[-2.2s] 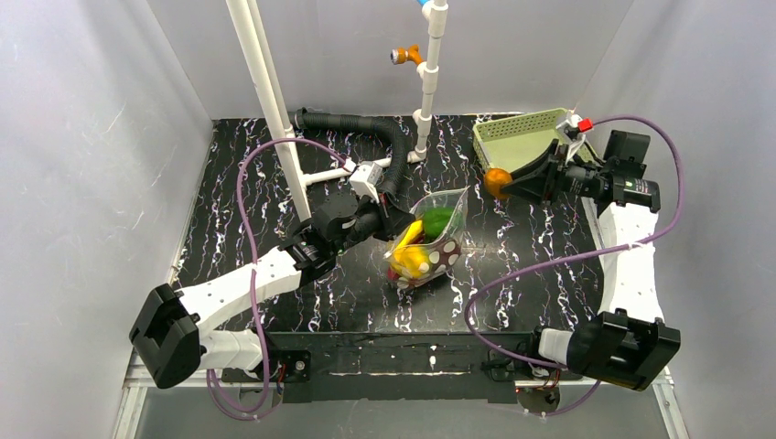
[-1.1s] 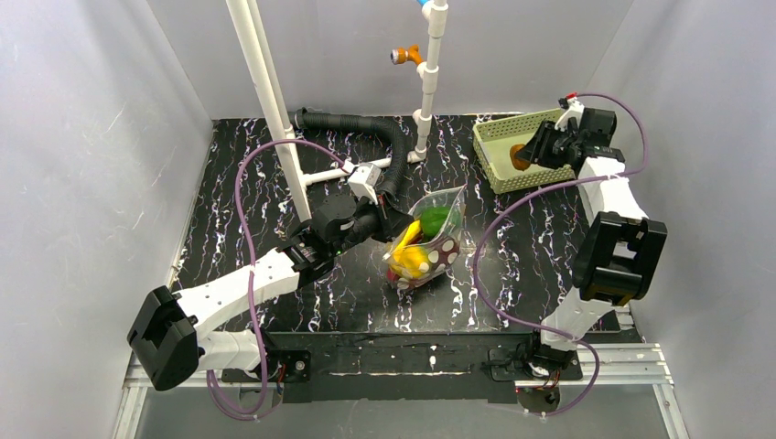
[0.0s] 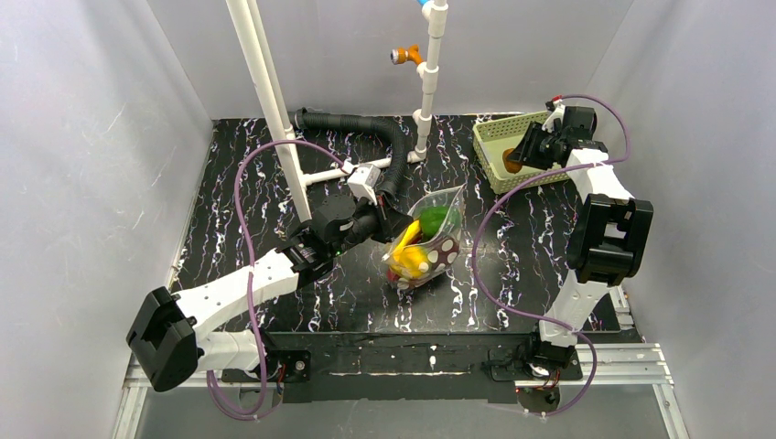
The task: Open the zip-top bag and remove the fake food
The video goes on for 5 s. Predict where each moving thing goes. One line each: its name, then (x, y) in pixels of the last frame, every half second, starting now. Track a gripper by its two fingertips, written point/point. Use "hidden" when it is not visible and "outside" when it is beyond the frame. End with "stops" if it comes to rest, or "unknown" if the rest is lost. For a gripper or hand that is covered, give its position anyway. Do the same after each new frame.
green fake pepper: (433, 222) (433, 222) (433, 222) (433, 222) (432, 223) (432, 223) (430, 224) (429, 225) (427, 228) (425, 232) (422, 235)
polka-dot zip-top bag: (427, 240) (426, 240) (426, 240) (426, 240) (425, 243) (424, 245) (423, 247) (422, 249) (423, 252) stops
yellow fake banana: (403, 247) (403, 247) (403, 247) (403, 247) (403, 249) (402, 250) (401, 253) (400, 257) (402, 262) (401, 265) (405, 267)
robot's right gripper: (510, 157)/(521, 161) (508, 156)/(523, 162) (505, 158)/(520, 163) (495, 163)/(509, 157) (449, 211)/(453, 194) (422, 224)/(425, 213) (429, 211)/(436, 199) (429, 220)/(438, 203) (425, 229)/(437, 203) (420, 235)/(425, 204) (416, 233)/(422, 203)

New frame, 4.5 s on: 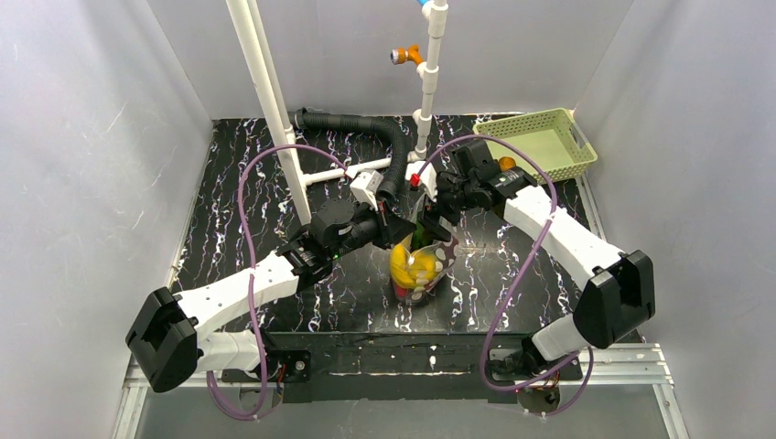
robot's right gripper: (421, 236)/(426, 205) (418, 234)/(424, 203) (412, 227)/(420, 201) (416, 233)/(424, 207) (415, 238)/(422, 213) (422, 238)/(426, 213) (427, 226)/(428, 224) (417, 238)/(422, 221) (414, 241)/(424, 213) (411, 234)/(423, 208) (413, 245)/(424, 218)

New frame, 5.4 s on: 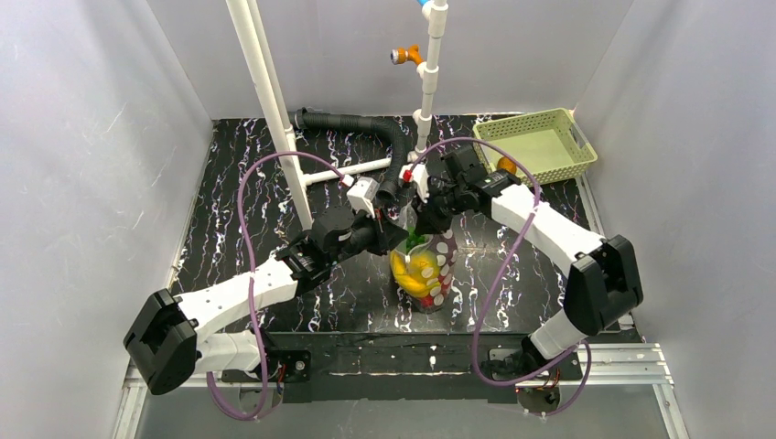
green fake pepper: (418, 240) (418, 241) (412, 250) (409, 253) (407, 253) hidden hidden hidden (402, 238) (404, 232) (421, 214)
robot's left gripper: (407, 231)/(407, 231) (408, 231)/(408, 231) (399, 242)/(399, 242) (395, 240)/(395, 240) (388, 245)/(388, 245) (380, 255)/(380, 255) (377, 256)/(377, 256) (377, 252)/(377, 252) (382, 246)/(382, 246) (376, 239)/(376, 239) (376, 237)/(376, 237)
robot's right gripper: (415, 233)/(416, 230) (409, 246)/(415, 226) (399, 252)/(411, 228) (394, 240)/(404, 216) (392, 257)/(404, 230) (387, 267)/(396, 238) (387, 262)/(394, 240) (394, 257)/(399, 234) (398, 238)/(403, 222) (405, 237)/(405, 221) (426, 217)/(425, 201)

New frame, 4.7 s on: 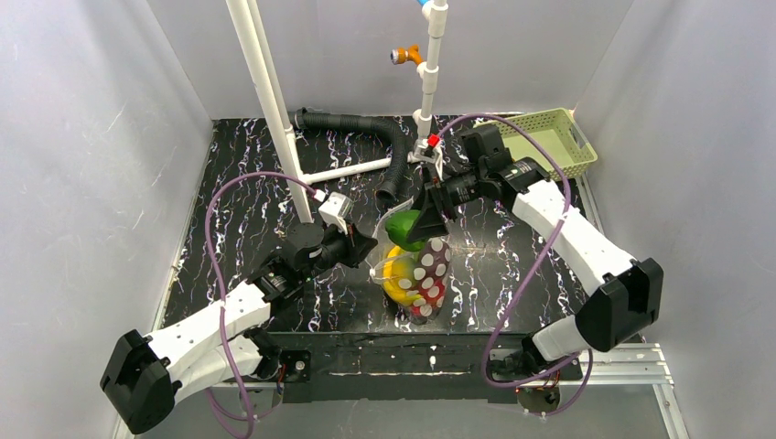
green fake pepper: (405, 229) (429, 206) (456, 188) (484, 172) (511, 156) (511, 156) (507, 163) (506, 166) (506, 164) hidden hidden
robot's right gripper: (406, 237)/(406, 220) (428, 214)/(428, 198) (471, 168)/(480, 160) (494, 152)/(512, 153) (504, 147)/(524, 154) (505, 145)/(525, 153) (502, 145)/(526, 154) (493, 155)/(515, 158) (455, 205)/(464, 185) (414, 240)/(416, 214) (404, 242)/(407, 229)

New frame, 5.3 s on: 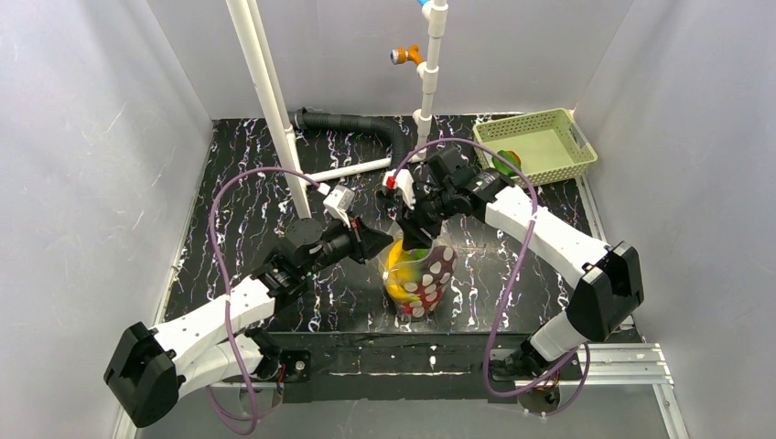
yellow fake lemon: (411, 272) (410, 272) (402, 260) (397, 254) (393, 251) (390, 250) (388, 246) (389, 247) (392, 251) (393, 255) (393, 258)
polka-dot zip-top bag: (417, 268) (418, 269) (410, 257) (404, 252) (400, 251) (397, 252) (393, 252) (398, 255) (403, 258) stops
yellow fake banana: (396, 273) (396, 274) (385, 264) (379, 259) (375, 257) (373, 257) (370, 258) (379, 262) (387, 266) stops
robot's left gripper: (392, 236)/(392, 236) (393, 232)/(393, 232) (395, 226)/(395, 226) (399, 213)/(399, 213) (390, 206)/(390, 206) (383, 208)/(383, 208) (376, 209)/(376, 209) (367, 208)/(367, 208) (382, 220)/(382, 220) stops
robot's right gripper: (402, 249)/(407, 231) (398, 264)/(409, 241) (395, 258)/(411, 235) (390, 254)/(409, 233) (380, 249)/(405, 237) (382, 247)/(403, 237) (374, 246)/(400, 234) (370, 245)/(398, 235) (370, 237)/(394, 229) (372, 242)/(396, 228) (375, 245)/(398, 230)

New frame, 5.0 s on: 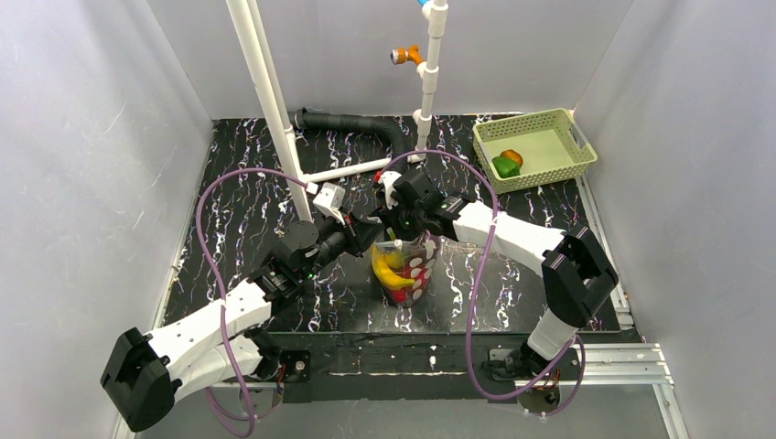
yellow fake lemon: (393, 258) (395, 261) (399, 262) (403, 246) (406, 229) (426, 203) (477, 170) (522, 151) (529, 150) (537, 148) (543, 161)
robot's right gripper: (377, 247)/(399, 232) (381, 253)/(404, 237) (387, 255)/(401, 245) (387, 234)/(400, 224) (392, 210)/(405, 203) (419, 181)/(432, 179) (489, 141)/(503, 145) (528, 129)/(543, 138) (539, 132)/(555, 140) stops

